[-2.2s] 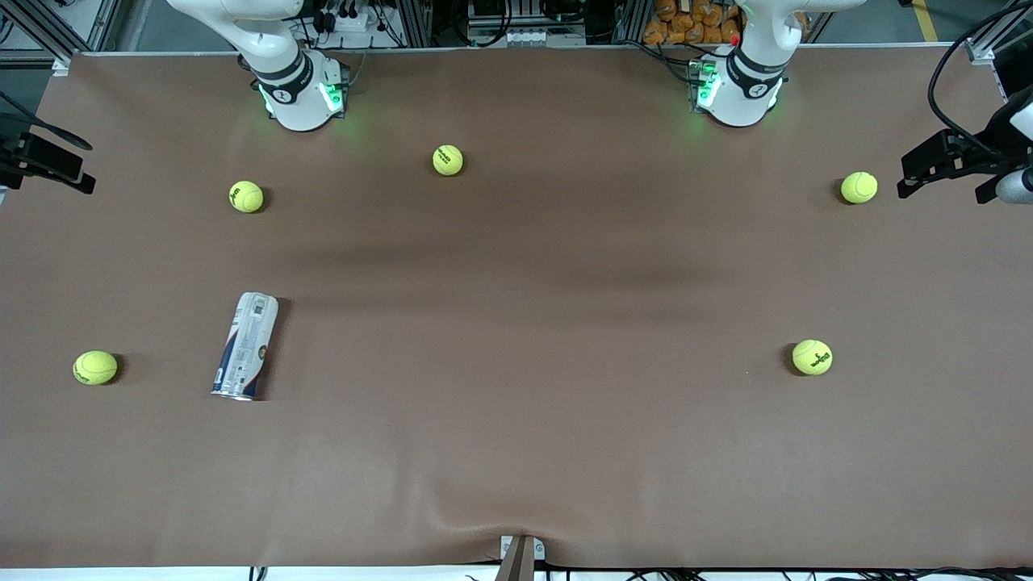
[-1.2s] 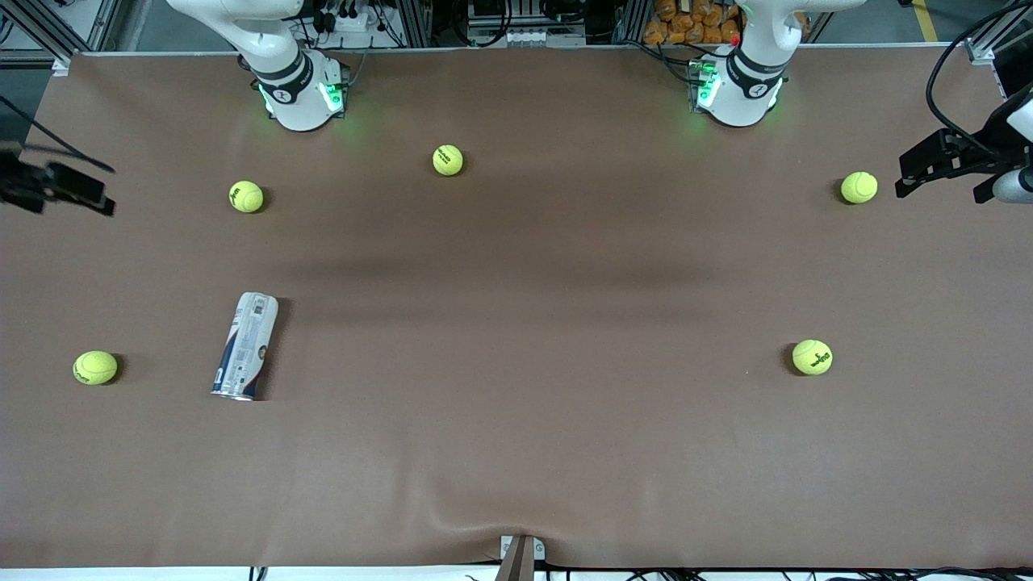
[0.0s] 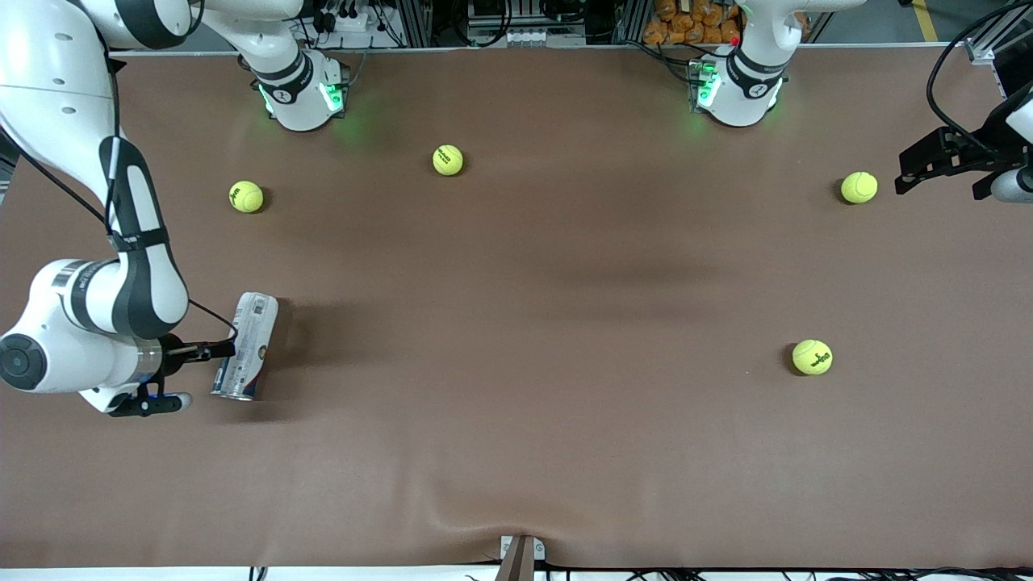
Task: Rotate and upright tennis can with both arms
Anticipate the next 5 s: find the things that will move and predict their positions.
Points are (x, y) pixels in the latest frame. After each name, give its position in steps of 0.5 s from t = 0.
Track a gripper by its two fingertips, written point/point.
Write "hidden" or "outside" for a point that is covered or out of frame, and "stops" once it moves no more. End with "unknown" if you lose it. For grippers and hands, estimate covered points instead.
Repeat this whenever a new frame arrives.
clear tennis ball can: (245, 345) (245, 345) (244, 342) (251, 346) (285, 357) (363, 354) (466, 325) (506, 301) (526, 294) (528, 308) (528, 331)
robot's left gripper: (900, 189)/(972, 193) (900, 188)/(972, 192) (900, 188)/(972, 192) (899, 188)/(971, 192) (899, 188)/(971, 192) (899, 188)/(971, 192) (899, 188)/(971, 192) (891, 194)/(960, 198) (892, 194)/(959, 198) (875, 197)/(937, 203) (833, 212)/(884, 224)
robot's right gripper: (186, 350)/(229, 345) (208, 345)/(248, 342) (228, 335)/(265, 332) (235, 338)/(269, 335) (261, 361)/(296, 349) (350, 358)/(381, 333) (451, 334)/(472, 300) (504, 318)/(510, 284) (526, 309)/(523, 277) (526, 311)/(522, 275) (513, 283)/(522, 242)

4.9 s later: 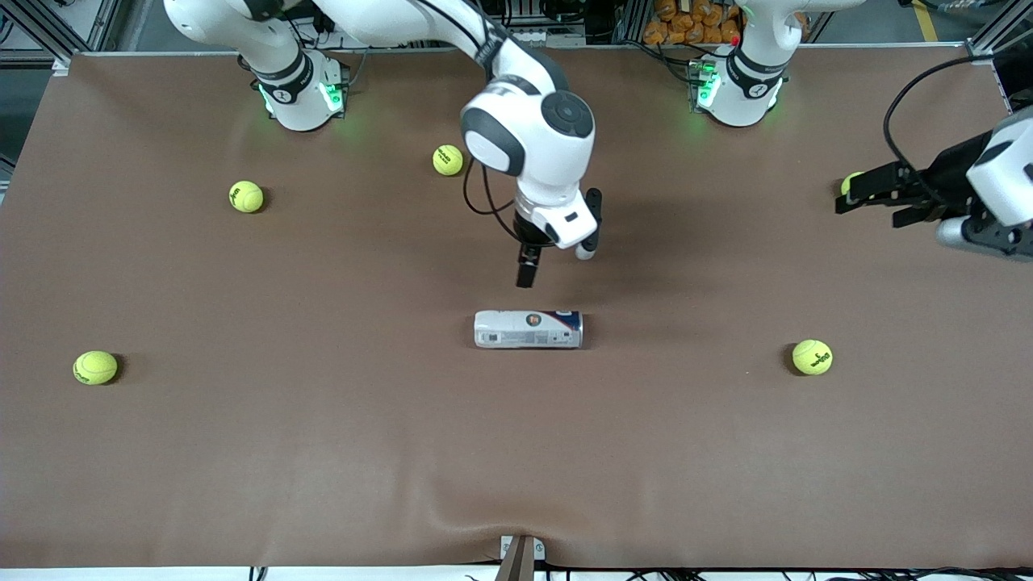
robot's left gripper: (837, 209)/(890, 221) (813, 243)/(847, 256) (772, 272)/(790, 284) (733, 274)/(742, 284) (699, 269)/(708, 280) (659, 278)/(668, 288) (624, 299)/(634, 308) (602, 311)/(614, 318) (573, 314)/(586, 320) (570, 319)/(579, 322) (570, 325)/(571, 325)
robot's right gripper: (519, 282)/(526, 242) (388, 348)/(424, 308) (256, 343)/(309, 312) (92, 281)/(156, 265) (41, 199)/(109, 194) (44, 190)/(110, 195) (38, 189)/(106, 195) (18, 188)/(88, 196) stops

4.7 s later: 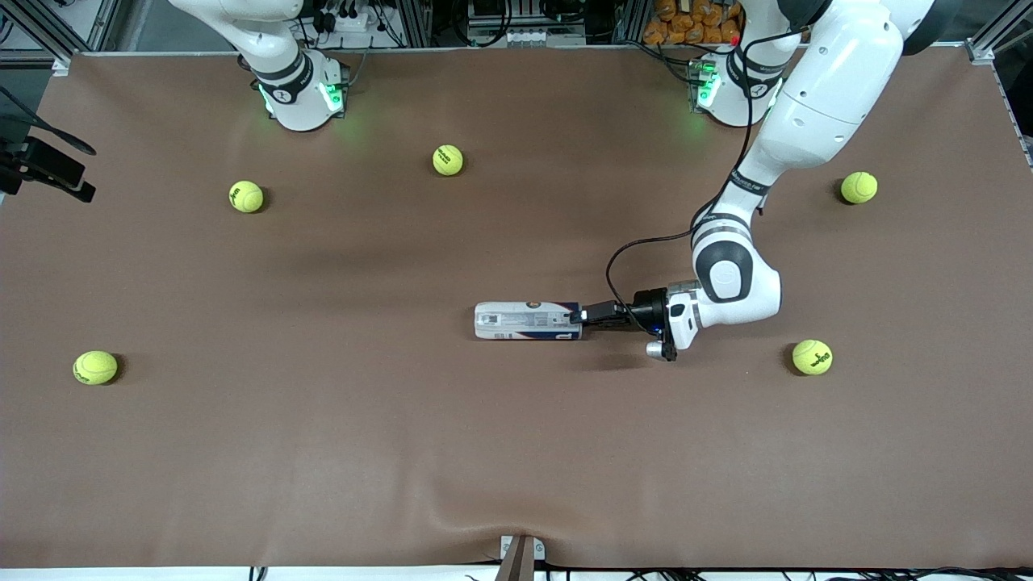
clear tennis ball can: (528, 321) (522, 328) (503, 317) (503, 300) (505, 283) (518, 262) (528, 251) (533, 248) (533, 251) stops
robot's left gripper: (570, 320)/(578, 323) (566, 328)/(566, 328) (537, 318)/(538, 319) (536, 309)/(538, 309) (505, 274)/(508, 274) (518, 248)/(521, 248) (517, 238)/(520, 237) (510, 237)/(512, 237) (511, 241)/(514, 240) (508, 246)/(511, 245) (490, 249)/(523, 240)
robot's right gripper: (20, 187)/(89, 195) (21, 188)/(90, 195) (21, 188)/(90, 196) (21, 188)/(90, 196) (21, 188)/(91, 196) (21, 188)/(91, 196) (21, 188)/(91, 196) (23, 189)/(92, 197) (57, 189)/(127, 192) (45, 188)/(114, 193) (33, 187)/(102, 193)

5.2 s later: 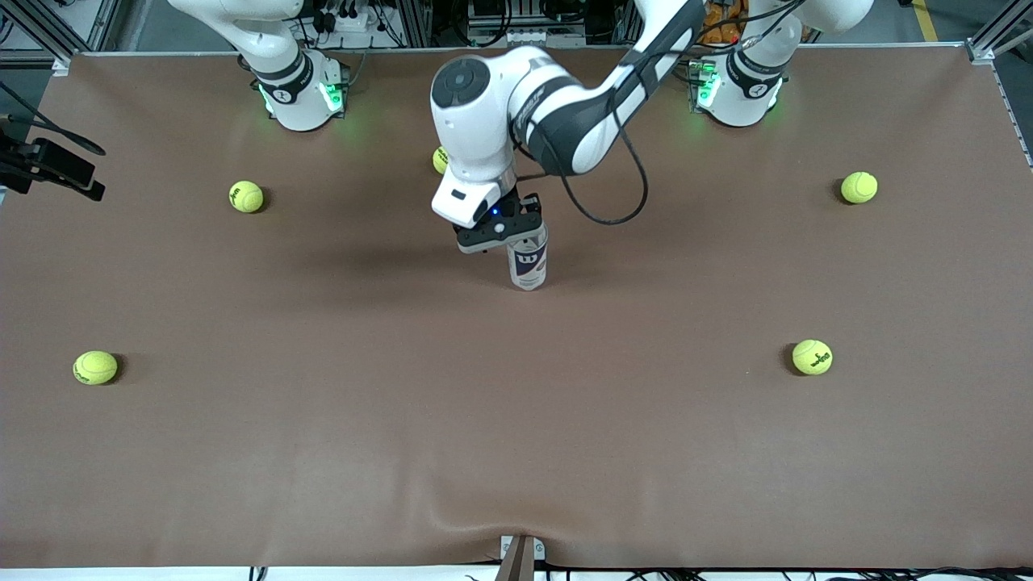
robot's left gripper: (484, 247)/(521, 237) (502, 241)/(555, 225) (596, 274)/(652, 252) (728, 312)/(789, 297) (817, 286)/(884, 277) (797, 189)/(865, 183) (870, 187)/(939, 182) (888, 190)/(962, 186) (902, 196)/(974, 193) stops

